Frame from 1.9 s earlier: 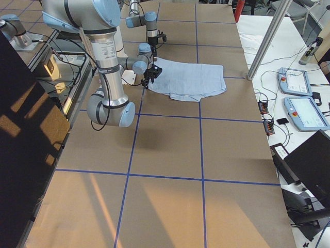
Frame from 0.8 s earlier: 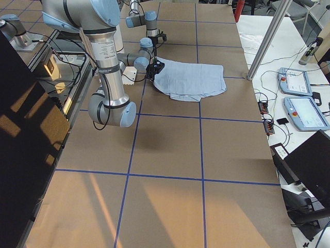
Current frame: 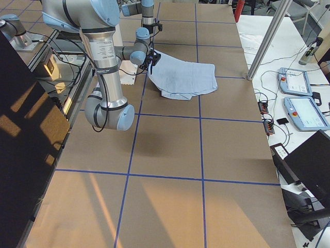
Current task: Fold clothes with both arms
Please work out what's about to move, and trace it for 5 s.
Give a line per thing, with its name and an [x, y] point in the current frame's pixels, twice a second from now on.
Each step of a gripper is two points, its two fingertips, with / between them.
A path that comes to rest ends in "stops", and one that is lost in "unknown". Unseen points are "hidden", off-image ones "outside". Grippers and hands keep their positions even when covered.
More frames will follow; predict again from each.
light blue shirt: [181, 77] [172, 76] [170, 76] [174, 76] [177, 77] [179, 77] stops
robot's left gripper: [148, 51]/[148, 51] [138, 44]/[138, 44] [151, 44]/[151, 44] [171, 46]/[171, 46] [185, 52]/[185, 52] [191, 54]/[191, 54] [194, 56]/[194, 56] [194, 54]/[197, 55] [194, 47]/[198, 49] [194, 30]/[195, 34] [197, 11]/[194, 16]
robot's right gripper: [146, 69]/[146, 69] [139, 60]/[139, 60] [153, 64]/[153, 64] [170, 67]/[170, 67] [184, 71]/[184, 71] [190, 74]/[190, 74] [192, 74]/[192, 74] [197, 68]/[193, 75] [199, 65]/[196, 75] [203, 80]/[205, 90] [207, 105]/[213, 117]

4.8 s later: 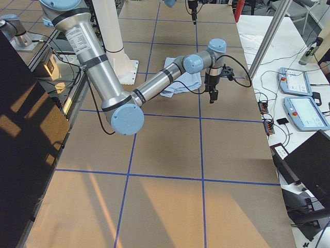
robot's left gripper: [195, 21]/[195, 26] outside/[193, 6] outside outside outside stops
robot's right gripper: [206, 92]/[211, 102] [202, 123]/[209, 136] [192, 141]/[199, 157] [186, 149]/[191, 165] [186, 149]/[189, 166] [183, 151]/[185, 168] [181, 153]/[182, 171] stops

